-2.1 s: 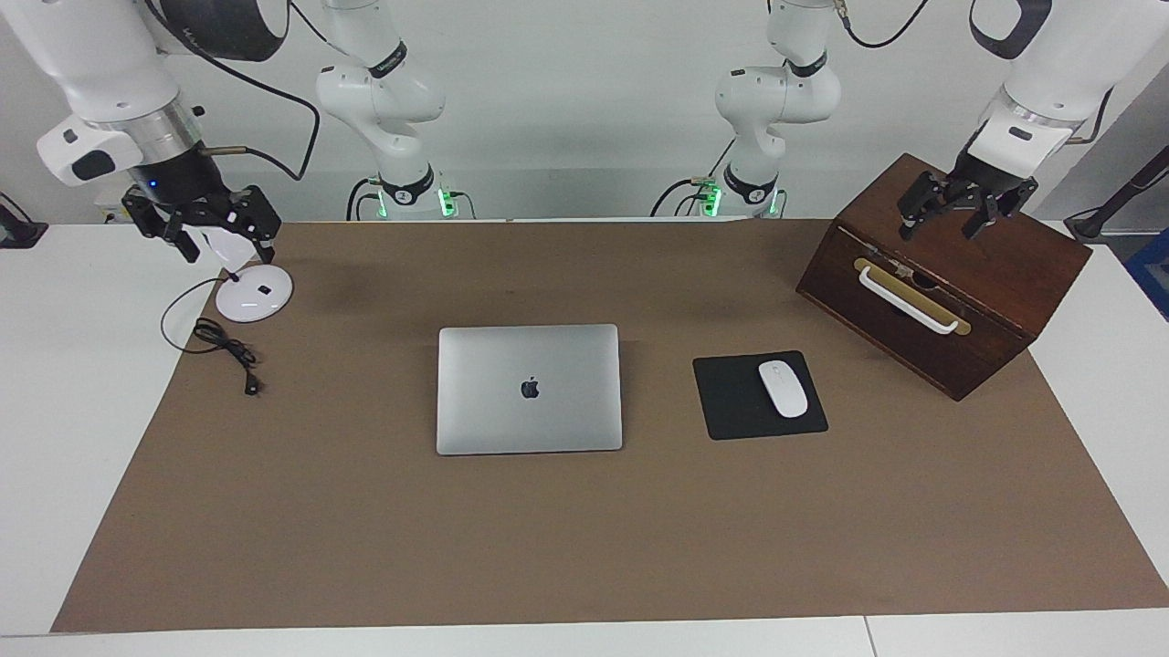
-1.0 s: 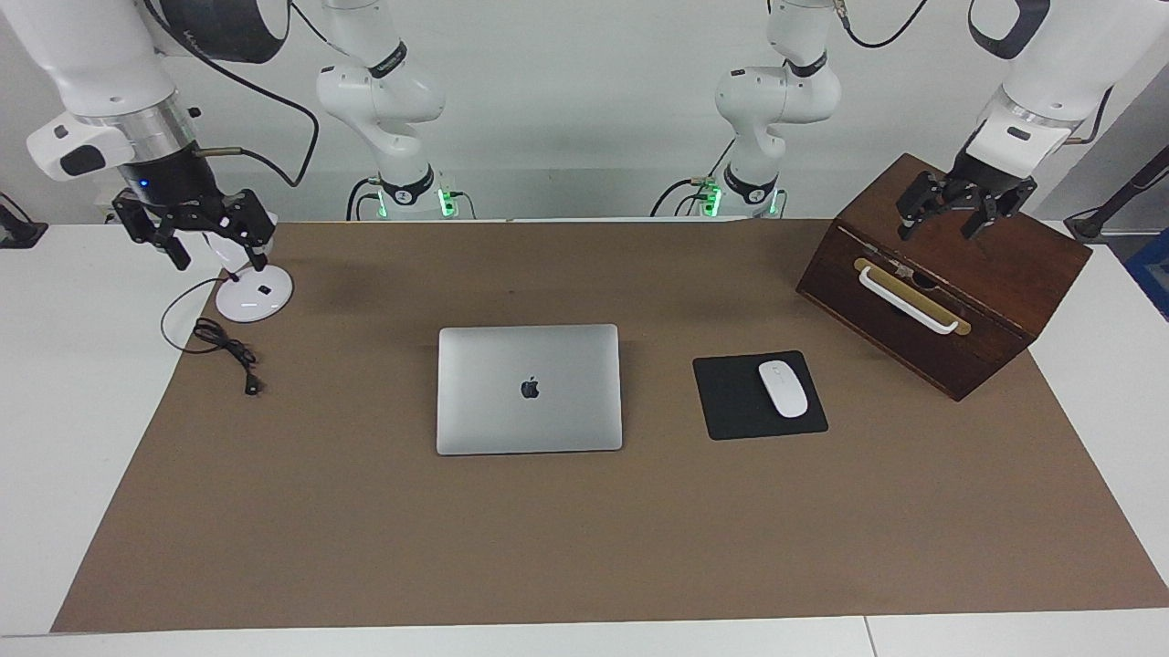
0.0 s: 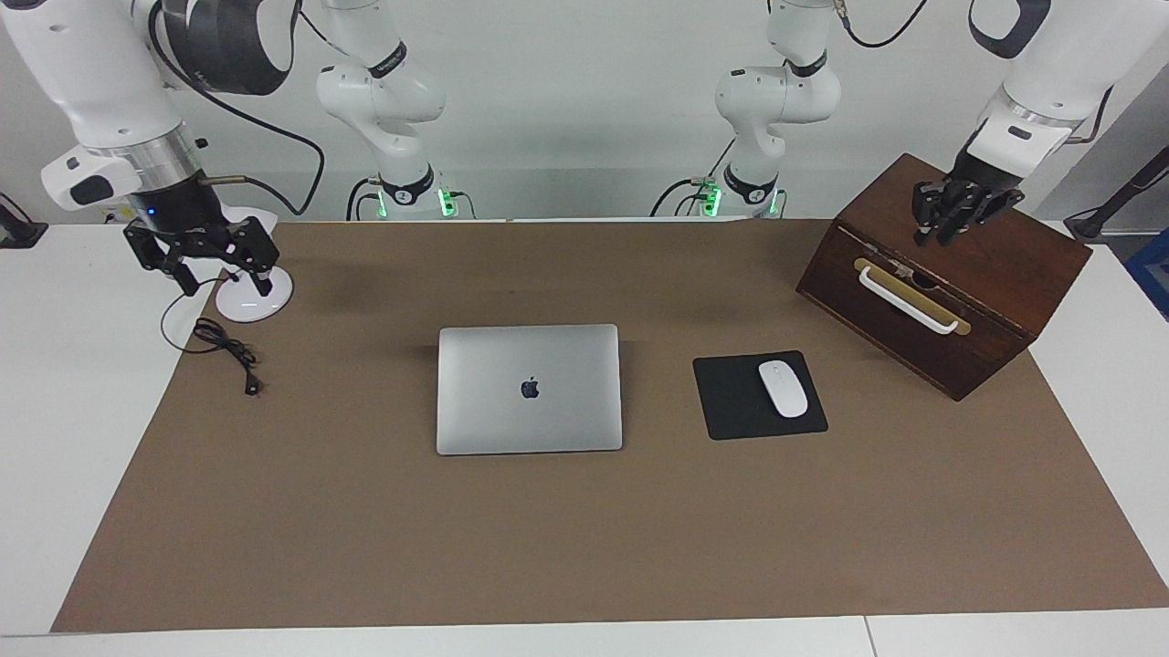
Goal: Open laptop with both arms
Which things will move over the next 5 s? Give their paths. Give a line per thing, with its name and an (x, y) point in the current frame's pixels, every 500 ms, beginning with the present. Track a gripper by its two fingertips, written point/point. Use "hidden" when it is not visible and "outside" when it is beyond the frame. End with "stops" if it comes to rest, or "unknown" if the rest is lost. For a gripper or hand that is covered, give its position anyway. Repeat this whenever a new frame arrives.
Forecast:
robot's left gripper: (920, 240)/(944, 239) (942, 249)/(942, 249) (943, 267)/(943, 267) (889, 299)/(890, 299) (823, 306)/(823, 306) (772, 315)/(772, 315) (725, 337)/(725, 337) (686, 339)/(686, 339) (651, 331)/(652, 331) (639, 343)/(640, 343) (625, 352)/(626, 352)
robot's right gripper: (195, 291)/(264, 292) (221, 298)/(280, 296) (305, 294)/(331, 300) (384, 300)/(399, 304) (408, 281)/(420, 277) (435, 258)/(441, 251) (468, 267)/(476, 267) (488, 288)/(499, 295) (492, 300)/(504, 308) (495, 311)/(508, 321) (498, 317)/(512, 327)

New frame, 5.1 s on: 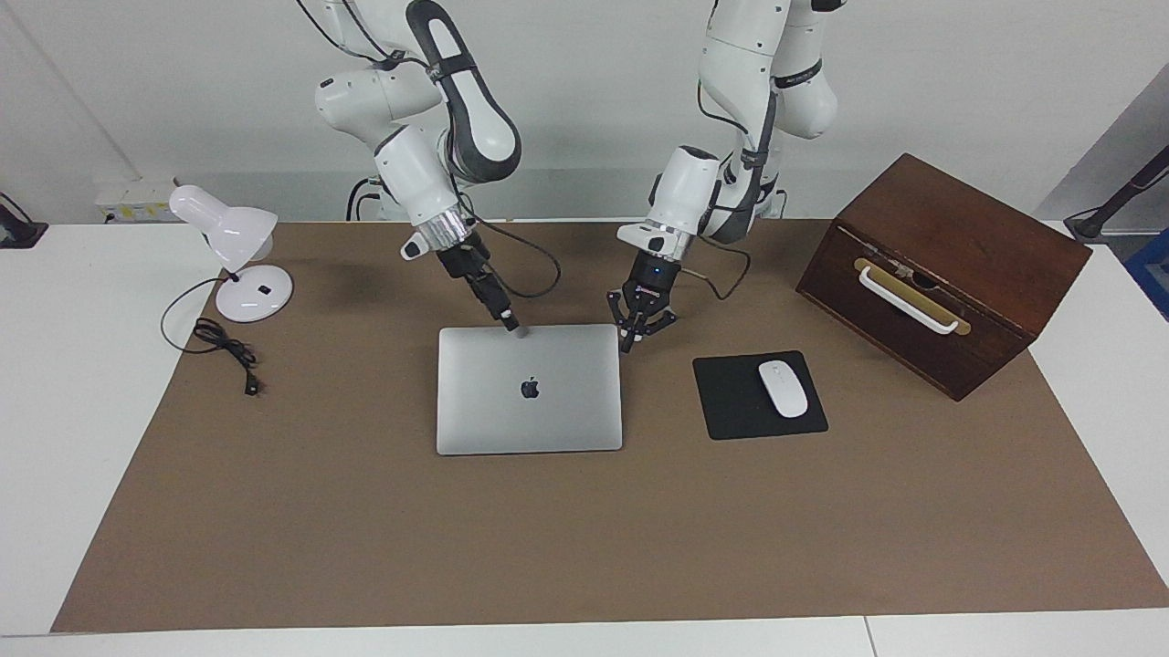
robot's right gripper: (499, 317)/(512, 328) (499, 324)/(513, 336) (499, 328)/(513, 339) (499, 328)/(513, 339) (501, 329)/(515, 340) (509, 338)/(524, 348) (508, 351)/(523, 359) (487, 383)/(499, 389) (478, 409)/(489, 416) (481, 427)/(492, 434) (476, 442)/(486, 449)

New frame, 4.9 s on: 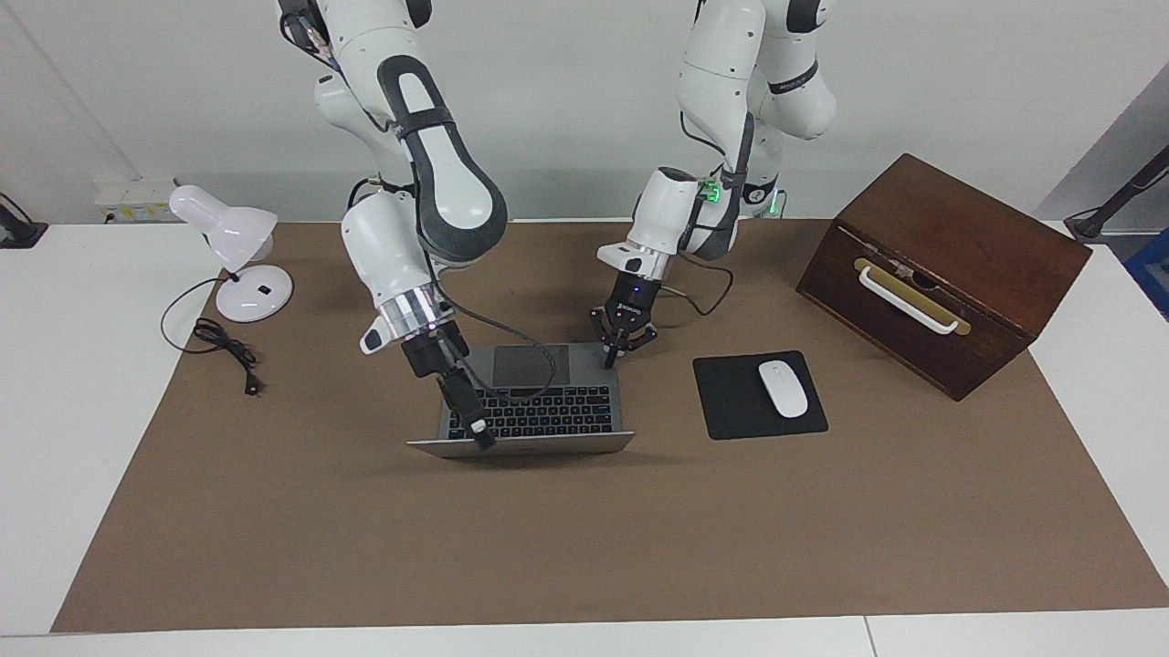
robot's left gripper: (608, 366)/(608, 367) (609, 369)/(609, 370) (617, 371)/(617, 371) (643, 365)/(643, 365) (688, 354)/(689, 354) (791, 306)/(791, 306) (864, 268)/(881, 270) (870, 249)/(930, 254) (882, 219)/(940, 222) (888, 213)/(945, 213) (889, 212)/(947, 211)
robot's right gripper: (478, 440)/(488, 448) (479, 444)/(490, 450) (437, 405)/(460, 399) (347, 357)/(386, 331) (244, 268)/(309, 248) (210, 175)/(272, 173) (219, 150)/(284, 154) (249, 175)/(315, 176) (244, 221)/(309, 222) (218, 217)/(285, 222) (218, 235)/(284, 241)

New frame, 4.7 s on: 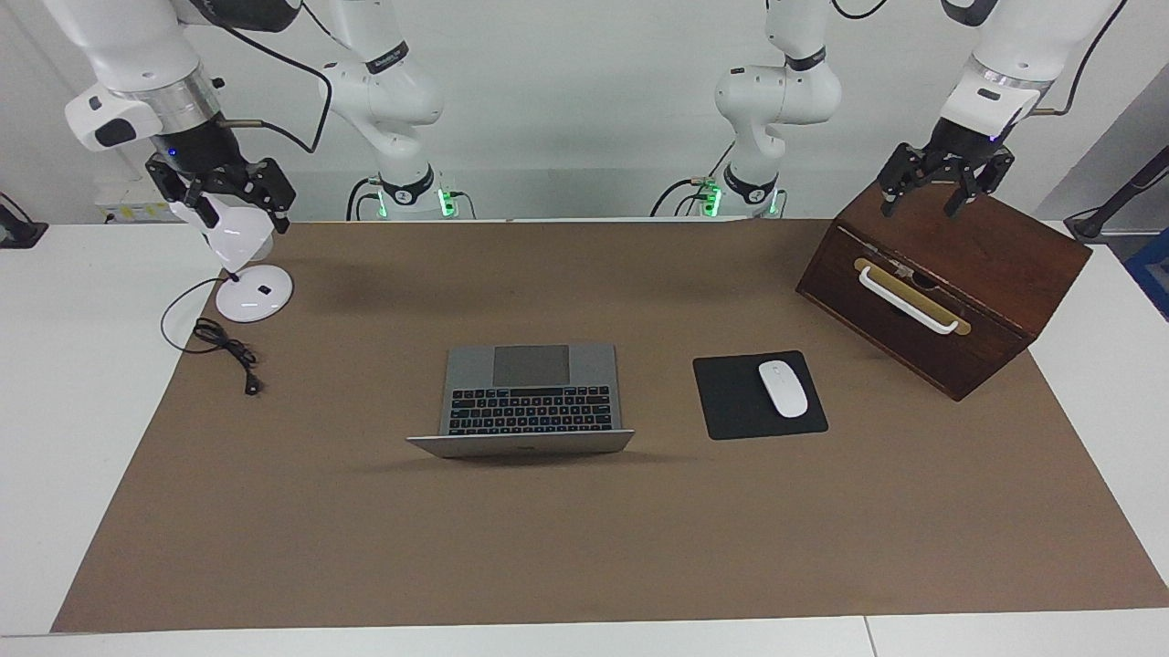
robot's right gripper: (215, 223)/(281, 229) (220, 236)/(285, 241) (218, 237)/(284, 242) (209, 238)/(274, 245) (204, 238)/(269, 246) (204, 244)/(271, 248) stops

